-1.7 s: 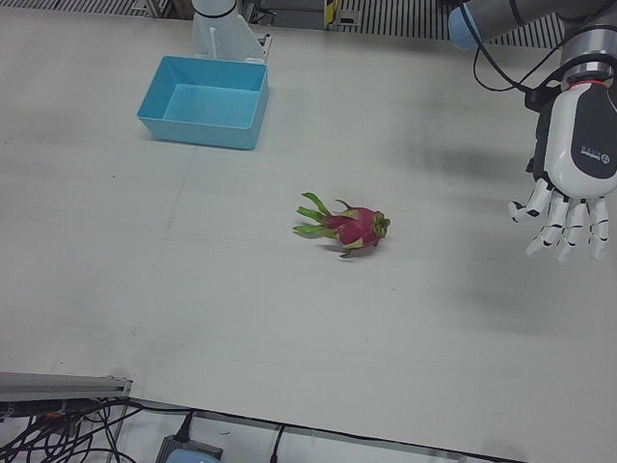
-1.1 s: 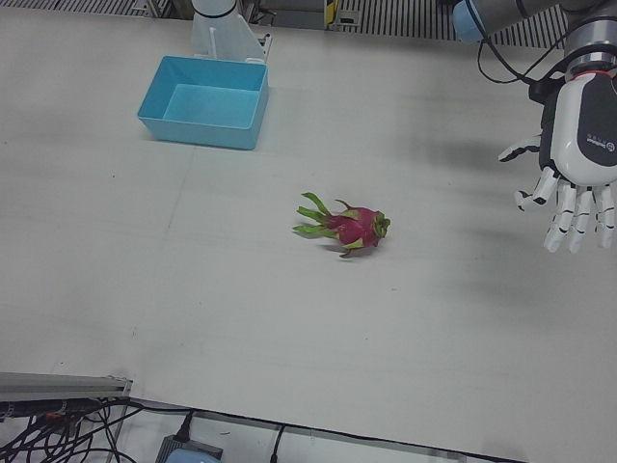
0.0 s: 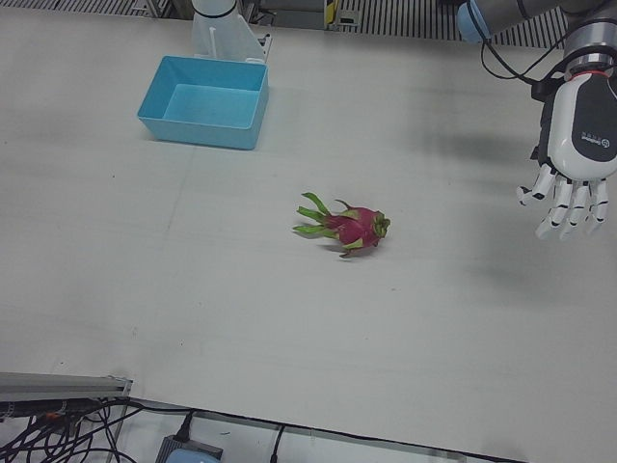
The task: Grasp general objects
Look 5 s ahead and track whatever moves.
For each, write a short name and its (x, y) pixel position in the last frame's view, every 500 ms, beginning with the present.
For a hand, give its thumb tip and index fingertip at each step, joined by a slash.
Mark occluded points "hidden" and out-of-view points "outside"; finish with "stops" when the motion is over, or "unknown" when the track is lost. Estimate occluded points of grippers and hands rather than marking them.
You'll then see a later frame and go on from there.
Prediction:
five-fingered robot hand: (555, 170)/(523, 204) (491, 196)/(457, 229) (427, 222)/(393, 254) (404, 219)/(370, 246) (382, 216)/(347, 238) (371, 215)/(337, 238) (369, 217)/(338, 245) (366, 218)/(338, 251) (365, 217)/(337, 251) (363, 216)/(337, 251) (361, 212)/(339, 248)

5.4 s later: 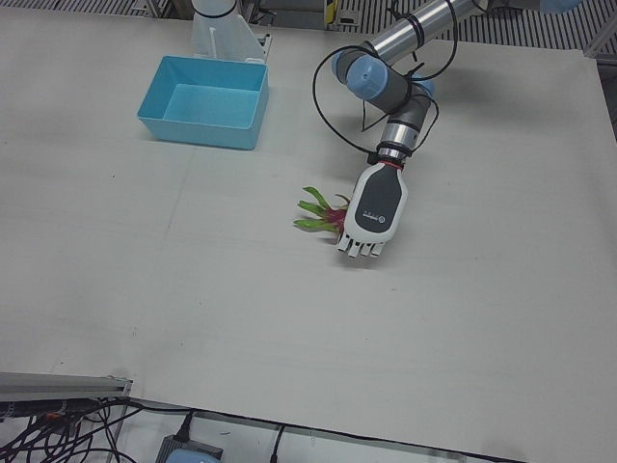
pink dragon fruit: (349, 221) (313, 205) (277, 188) (238, 160) (199, 122) (169, 87) (164, 58) (167, 41) (167, 42) (167, 44) (171, 53)
five-fingered robot hand: (359, 208)/(341, 246) (322, 192)/(302, 229) (285, 176)/(262, 212) (248, 150)/(220, 186) (212, 115)/(176, 150) (185, 82)/(143, 116) (180, 55)/(136, 86) (183, 38)/(140, 65) (183, 40)/(139, 67) (183, 43)/(138, 69) (182, 50)/(136, 76)

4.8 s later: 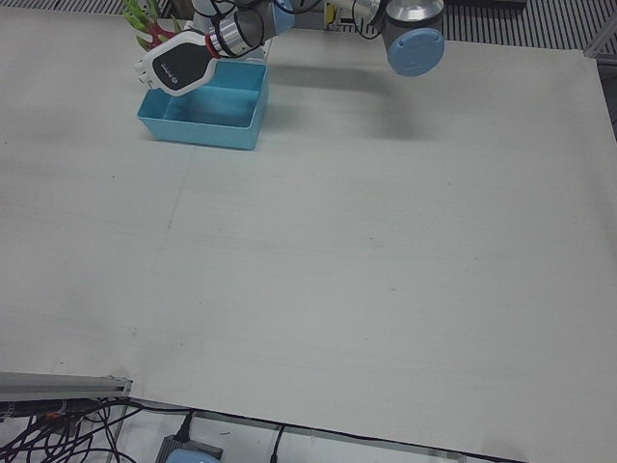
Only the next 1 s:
pink dragon fruit: (167, 45) (178, 69) (189, 92)
five-fingered robot hand: (183, 44)/(138, 70) (180, 62)/(133, 86) (176, 79)/(128, 102)

